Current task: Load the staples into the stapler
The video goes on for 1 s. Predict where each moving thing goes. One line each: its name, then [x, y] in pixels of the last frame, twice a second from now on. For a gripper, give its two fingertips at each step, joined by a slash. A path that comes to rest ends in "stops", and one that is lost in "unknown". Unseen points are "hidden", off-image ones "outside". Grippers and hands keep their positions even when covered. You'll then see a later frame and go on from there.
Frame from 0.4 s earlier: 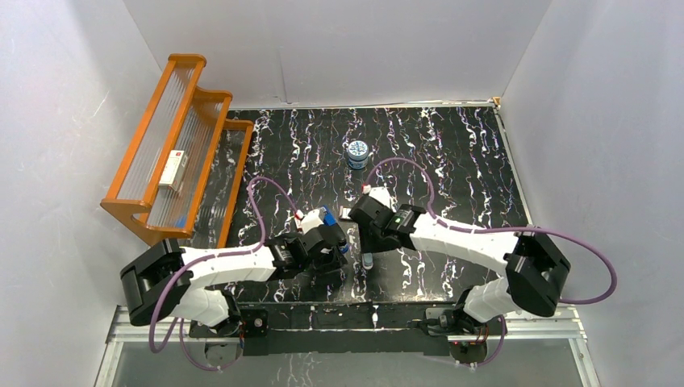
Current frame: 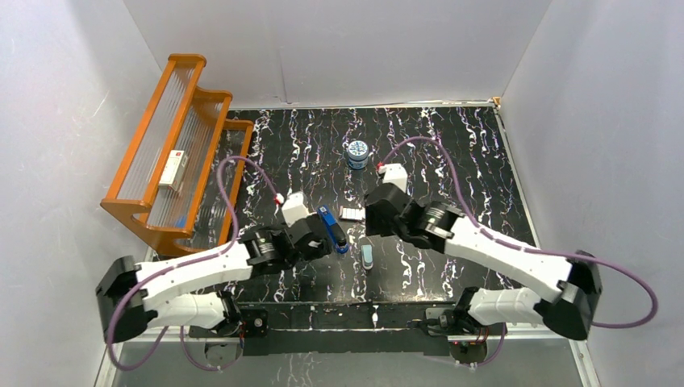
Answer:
robot's left gripper: [318, 246]/[331, 243] [236, 205]/[268, 198] [186, 189]/[221, 184]
robot's right gripper: [367, 222]/[387, 220] [405, 194]/[441, 188] [427, 173]/[468, 168]

